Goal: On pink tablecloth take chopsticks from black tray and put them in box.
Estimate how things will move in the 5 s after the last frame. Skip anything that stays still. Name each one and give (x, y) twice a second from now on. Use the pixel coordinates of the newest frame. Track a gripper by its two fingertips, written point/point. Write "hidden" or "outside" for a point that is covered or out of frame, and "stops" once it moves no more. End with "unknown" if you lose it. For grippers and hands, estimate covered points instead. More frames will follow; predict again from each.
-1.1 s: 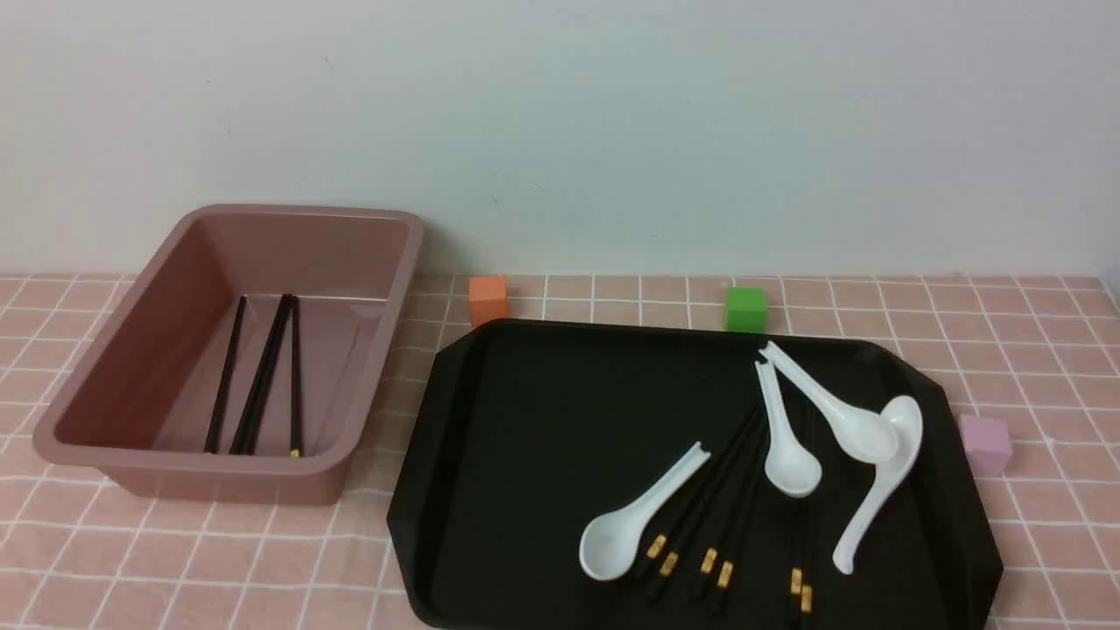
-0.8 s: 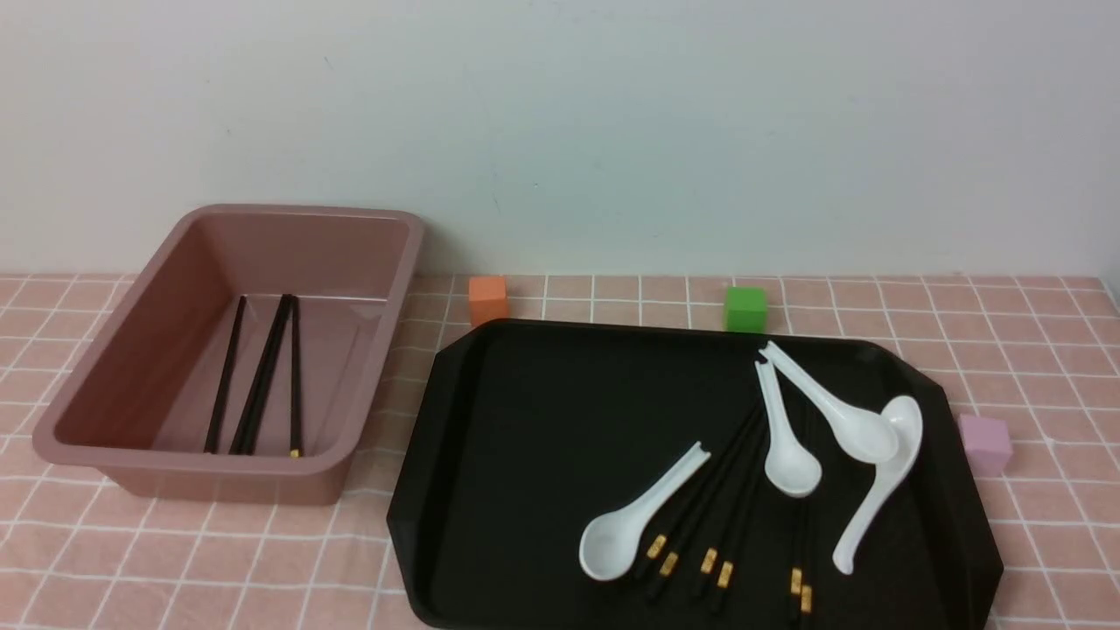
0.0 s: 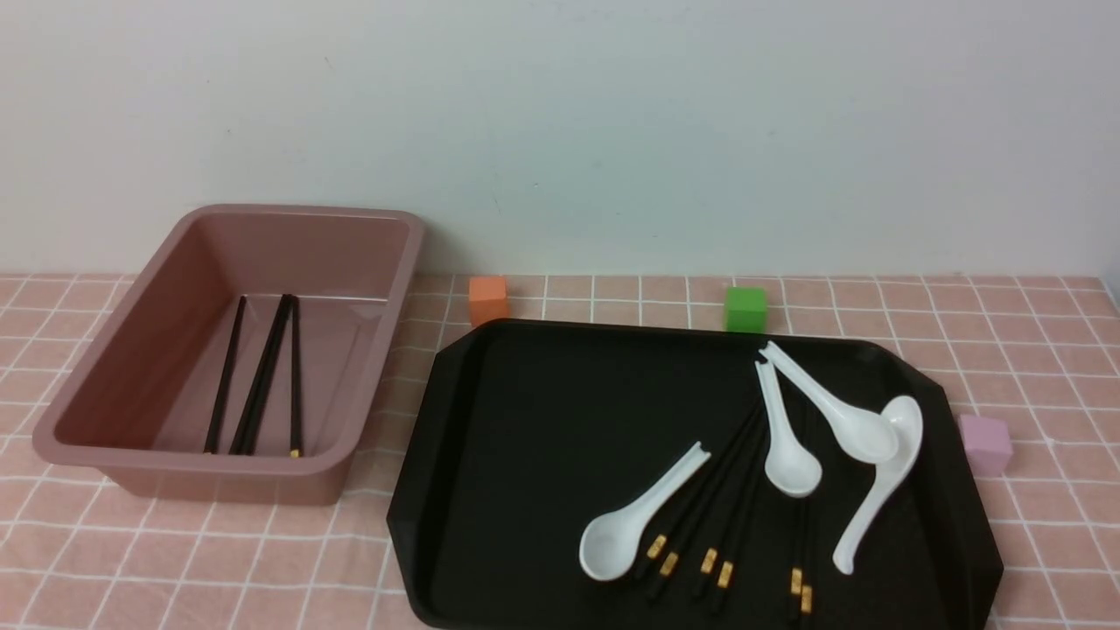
black gold-banded chopstick: (798, 497) (798, 497) (798, 497) (798, 497) (798, 497) (824, 463) (852, 426) (665, 348) (292, 232) (226, 299) (258, 373)
black gold-banded chopstick: (807, 513) (807, 513) (807, 513) (807, 513) (807, 513) (835, 481) (866, 446) (681, 368) (309, 250) (267, 309) (311, 376)
black gold-banded chopstick: (698, 492) (698, 492) (698, 492) (698, 492) (698, 492) (682, 490) (664, 488) stops
black gold-banded chopstick: (705, 504) (705, 504) (705, 504) (705, 504) (705, 504) (696, 501) (685, 498) stops
black gold-banded chopstick: (733, 497) (733, 497) (733, 497) (733, 497) (733, 497) (716, 494) (697, 490) (688, 488) stops
black gold-banded chopstick: (745, 509) (745, 509) (745, 509) (745, 509) (745, 509) (733, 505) (719, 501) stops
white soup spoon: (639, 515) (639, 515) (639, 515) (639, 515) (639, 515) (629, 514) (619, 513) stops
white soup spoon: (786, 434) (786, 434) (786, 434) (786, 434) (786, 434) (760, 433) (732, 431) (719, 431) stops
robot's right gripper: outside outside (1098, 576)/(1104, 576) (795, 583)/(804, 582) (769, 573)/(819, 573) (787, 576)/(818, 575) (830, 570)/(852, 570) (710, 355)/(735, 352) (250, 288)/(274, 280) (242, 297)/(301, 275) (369, 68)/(410, 53)

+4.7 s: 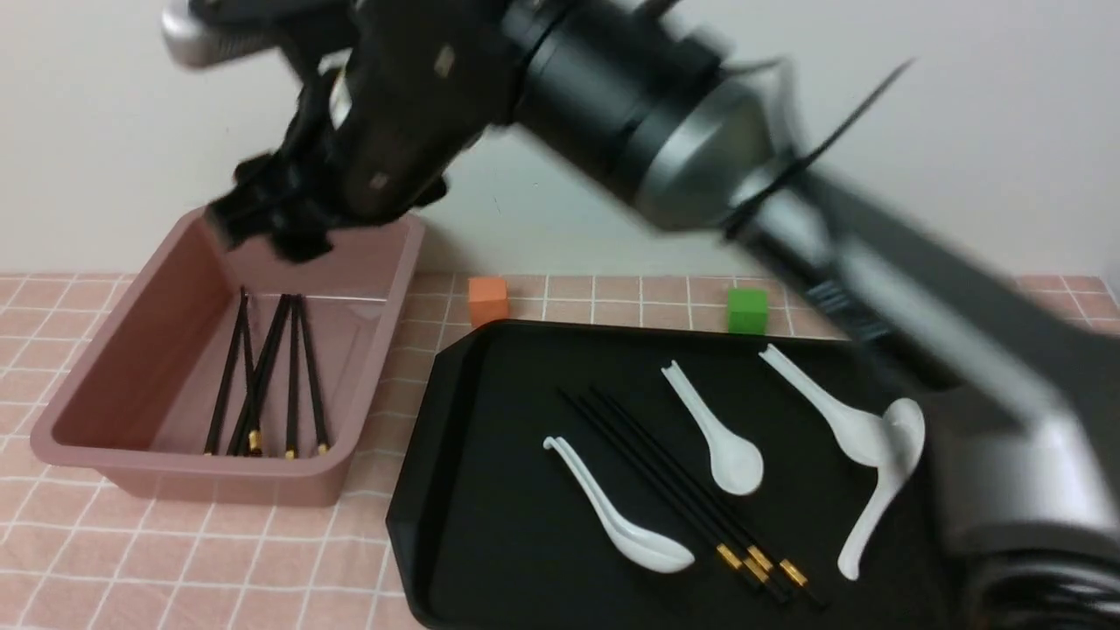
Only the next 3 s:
black gold-banded chopstick: (250, 373) (266, 374) (275, 374) stops
robot's right gripper: (280, 231)/(356, 199) (560, 96)/(561, 96) (734, 246)/(734, 246) (1077, 538)/(1077, 538) outside stops

